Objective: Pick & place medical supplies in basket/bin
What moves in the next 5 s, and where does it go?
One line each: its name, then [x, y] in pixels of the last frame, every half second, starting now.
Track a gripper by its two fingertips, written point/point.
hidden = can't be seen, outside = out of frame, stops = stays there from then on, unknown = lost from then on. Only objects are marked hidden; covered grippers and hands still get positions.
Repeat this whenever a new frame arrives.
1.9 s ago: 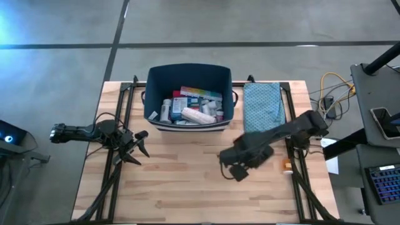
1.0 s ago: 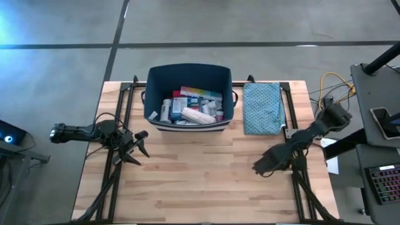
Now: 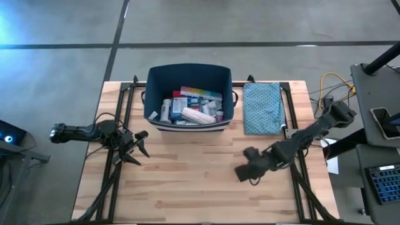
orange pill bottle with white cap: hidden [215, 95] [217, 108] [213, 108] stops
robot's right gripper: [243, 174]/[247, 172] [211, 102]/[215, 100] [202, 104]/[213, 95] [213, 135]/[222, 118] [199, 171]/[201, 156] [243, 142]/[241, 129] [247, 137]/[248, 127] [248, 138]/[250, 128] [257, 112]/[260, 107] [257, 108]/[262, 104] [258, 108]/[263, 103]

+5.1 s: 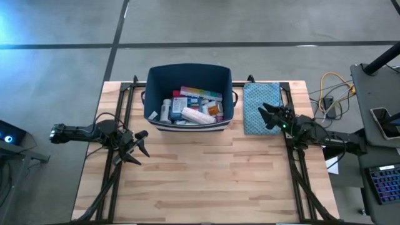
robot's left gripper: [149, 158]/[142, 164] [149, 158]/[142, 164] [149, 157]/[142, 164] [152, 149]/[147, 157] [152, 149]/[147, 157] [151, 152]/[145, 159] [158, 135]/[156, 144] [158, 131]/[157, 140] [159, 131]/[159, 140] [162, 134]/[161, 143] [164, 137]/[163, 145]
robot's right gripper: [258, 108]/[262, 104] [256, 135]/[254, 120] [259, 151]/[252, 136] [256, 149]/[250, 135] stops

